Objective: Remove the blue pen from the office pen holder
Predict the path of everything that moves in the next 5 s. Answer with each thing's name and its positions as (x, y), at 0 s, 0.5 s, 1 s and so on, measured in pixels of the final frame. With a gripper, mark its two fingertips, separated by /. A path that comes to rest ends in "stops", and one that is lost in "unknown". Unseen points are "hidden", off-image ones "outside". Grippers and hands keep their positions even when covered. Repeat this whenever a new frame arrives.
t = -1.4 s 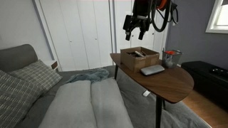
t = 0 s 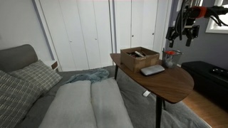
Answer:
blue pen: (165, 57) (165, 57) (165, 57) (165, 57) (165, 57) (165, 57) (165, 57) (165, 57) (165, 56) (166, 52) (168, 38)
gripper: (187, 46)/(172, 47) (205, 42)/(191, 47) (205, 44)/(191, 48) (193, 47)/(182, 49) (187, 43)/(178, 45) (176, 45)/(171, 46) (170, 45)/(167, 46) (166, 47)/(163, 48) (163, 50)/(161, 50) (164, 46)/(163, 46) (166, 27)/(166, 28)

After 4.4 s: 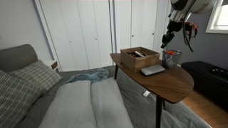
blue pen: (166, 55) (168, 39) (165, 39) (167, 45) (170, 53) (173, 60) (165, 57) (156, 54) (157, 58) (167, 64) (173, 71)
gripper: (163, 48)/(162, 48) (167, 31)/(166, 31) (160, 26)/(160, 26) (160, 30)/(160, 30) (154, 47)/(155, 47) (165, 56)/(166, 56) (164, 56)/(165, 57) (146, 51)/(147, 51) (147, 53)/(149, 53) (157, 64)/(158, 64) (162, 66)/(167, 66)

